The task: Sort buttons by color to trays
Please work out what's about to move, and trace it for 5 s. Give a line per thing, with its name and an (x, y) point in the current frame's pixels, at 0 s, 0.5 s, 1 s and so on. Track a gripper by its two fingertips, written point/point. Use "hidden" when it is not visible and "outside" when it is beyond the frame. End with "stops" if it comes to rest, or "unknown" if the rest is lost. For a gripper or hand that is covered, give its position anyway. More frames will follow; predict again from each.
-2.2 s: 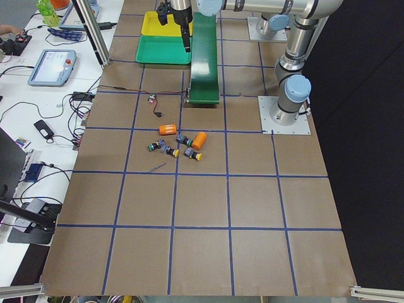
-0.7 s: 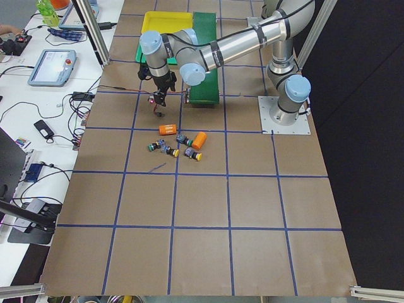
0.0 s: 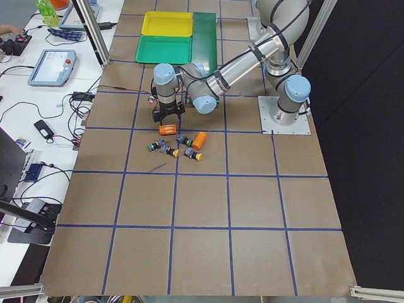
robot's left gripper: (162, 124)/(179, 118) (161, 126)/(178, 124) (162, 130)/(179, 128) (162, 131)/(179, 128) (161, 131)/(178, 128) (160, 132)/(176, 129) (158, 131)/(175, 128) (158, 131)/(175, 128) (155, 132)/(172, 129) stops

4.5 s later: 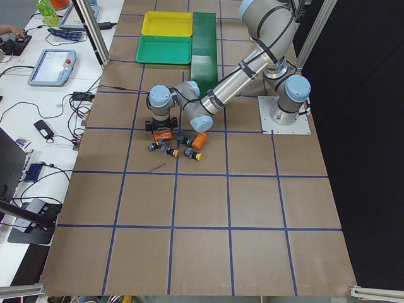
orange cylinder with white print: (163, 135) (163, 135) (169, 124) (179, 106) (189, 87) (195, 84) (199, 84) (203, 84) (203, 81) (203, 79) (203, 76)
robot's left gripper: (154, 133)/(171, 130) (155, 134)/(172, 131) (157, 136)/(172, 132) (164, 122)/(174, 112) (183, 94)/(187, 81) (202, 86)/(202, 74) (203, 89)/(202, 77) (200, 86)/(199, 73) (193, 101)/(193, 87) (192, 128)/(196, 113) (191, 140)/(199, 126)

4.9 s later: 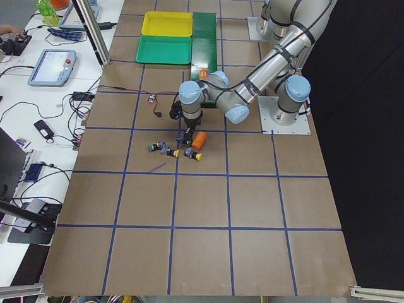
orange cylinder with white print: (203, 76) (203, 74) (203, 72) (203, 70) (203, 67) (203, 65) (204, 63) (204, 61) (204, 59) (204, 57) (203, 55)
plain orange cylinder: (199, 140) (199, 140) (199, 140) (199, 140) (199, 141) (200, 131) (200, 111) (200, 91) (200, 84) stops
robot's left gripper: (191, 139)/(198, 125) (192, 142)/(200, 128) (193, 144)/(201, 130) (194, 145)/(201, 131) (195, 148)/(202, 134) (197, 145)/(201, 131) (199, 122)/(200, 108) (199, 94)/(198, 82) (201, 88)/(200, 77) (201, 90)/(200, 78) (193, 90)/(193, 77)
robot's right gripper: outside (197, 1)/outside (211, 18)/(211, 9) (217, 26)/(217, 18) (219, 30)/(215, 22) (220, 29)/(210, 24) (213, 25)/(201, 20) (210, 21)/(198, 17) stops

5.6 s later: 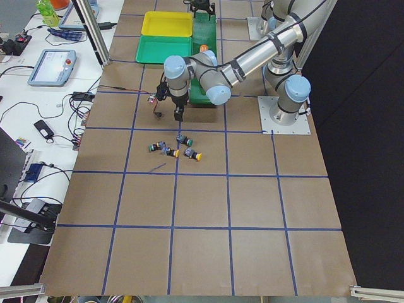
orange cylinder with white print: (204, 52) (204, 50) (204, 48) (204, 46) hidden hidden hidden hidden hidden (204, 35) (204, 33)
plain orange cylinder: hidden hidden (205, 73) (205, 72) (205, 69) (205, 67) (205, 65) (205, 63) (205, 61) (205, 59) (205, 58)
green push button: (184, 140) (184, 140) (184, 140) (186, 138) (189, 123) (194, 101) (198, 81) hidden hidden hidden (199, 76)
robot's left gripper: (181, 121)/(185, 106) (180, 140)/(187, 125) (180, 143)/(188, 128) (182, 142)/(187, 132) (183, 130)/(186, 123) (188, 97)/(190, 91) (198, 86)/(198, 80) (198, 86)/(198, 80) (190, 88)/(191, 75) (167, 112)/(169, 97) (152, 137)/(155, 122)

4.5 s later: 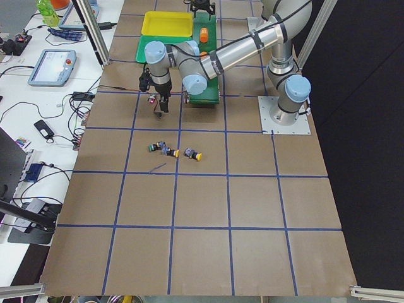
orange cylinder with white print: (204, 35) (204, 33) (204, 31) (204, 30) (204, 28) (204, 26) (204, 24) (204, 23) (204, 21) stops
plain orange cylinder: (205, 59) (205, 58) (205, 56) (205, 54) (205, 52) (205, 50) (205, 48) (205, 47) hidden hidden hidden
green push button: hidden (199, 76) (199, 74) (199, 72) (199, 70) (199, 68) (199, 66) (199, 64) hidden hidden hidden
green push button: (157, 146) (157, 146) (157, 146) (157, 146) (155, 131) (156, 113) (163, 94) (171, 76) (183, 75) (197, 81) (199, 80)
robot's left gripper: (167, 111)/(169, 97) (152, 137)/(155, 121) (153, 150)/(155, 134) (156, 151)/(158, 138) (154, 141)/(155, 136) (154, 113)/(155, 108) (161, 89)/(161, 84) (167, 76)/(167, 71) (185, 81)/(185, 77) (195, 85)/(195, 80) (200, 82)/(199, 78)

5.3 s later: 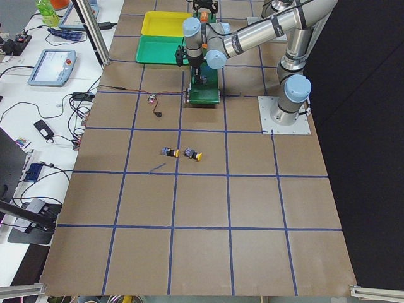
plain orange cylinder: (205, 40) (205, 39) (205, 37) (205, 35) (205, 33) (205, 32) (205, 30) (205, 28) hidden hidden hidden
green push button: (200, 80) hidden hidden hidden hidden (200, 68) (200, 66) (200, 64) hidden hidden hidden
yellow push button: (170, 152) (170, 152) (170, 152) (170, 152) (170, 152) (170, 152) (170, 140) (169, 123) (181, 92) (193, 70) (199, 71)
robot's left gripper: (199, 83)/(198, 75) (197, 83)/(196, 71) (181, 102)/(182, 87) (167, 131)/(168, 116) (164, 152)/(168, 136) (166, 158)/(171, 143) (168, 153)/(169, 147) (168, 127)/(169, 122) (177, 93)/(177, 88) (194, 74)/(193, 69) (199, 76)/(198, 72)
robot's right gripper: (212, 20)/(198, 17) (212, 20)/(199, 18) (213, 21)/(200, 19) (213, 23)/(200, 20) (210, 24)/(200, 17) (208, 25)/(202, 16) stops

